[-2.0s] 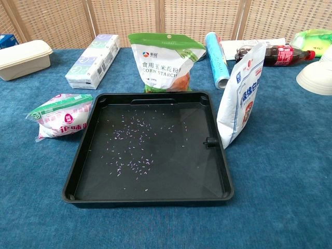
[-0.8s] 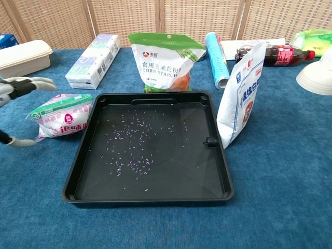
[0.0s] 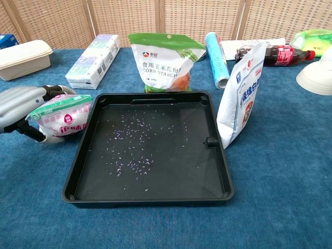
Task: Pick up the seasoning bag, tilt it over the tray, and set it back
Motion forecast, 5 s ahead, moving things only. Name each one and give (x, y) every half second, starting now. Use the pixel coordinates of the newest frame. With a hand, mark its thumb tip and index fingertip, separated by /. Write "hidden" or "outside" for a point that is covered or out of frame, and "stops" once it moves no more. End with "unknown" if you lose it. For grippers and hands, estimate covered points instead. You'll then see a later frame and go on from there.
pink and white seasoning bag with green top: (63, 116) (66, 111) (48, 101) (47, 95) (62, 99) (67, 96) (64, 102) (73, 112) (64, 101) (61, 93) (61, 85)
five-fingered robot hand: (64, 139)/(76, 95) (67, 131)/(77, 98) (54, 125)/(67, 87) (46, 119)/(74, 83) (51, 121)/(87, 90) (51, 115)/(87, 87) (47, 119)/(84, 94) (57, 128)/(91, 103) (48, 114)/(85, 93) (43, 104)/(81, 86) (41, 94)/(79, 80)

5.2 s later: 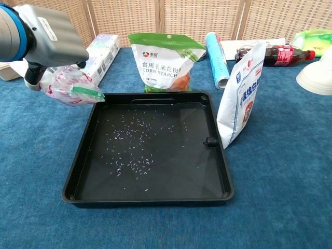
pink and white seasoning bag with green top: (61, 81) (66, 75) (74, 71) (81, 81) (79, 90) (75, 85) (65, 79) (57, 87) (59, 103) (64, 112) (63, 117)
five-fingered robot hand: (39, 90)/(78, 77) (43, 81)/(82, 71) (49, 73)/(88, 67) (57, 81)/(96, 77) (56, 95)/(93, 85) (58, 97)/(92, 76) (55, 99)/(80, 65) (54, 110)/(65, 70) (62, 125)/(65, 85) (63, 133)/(73, 91) (55, 133)/(71, 84)

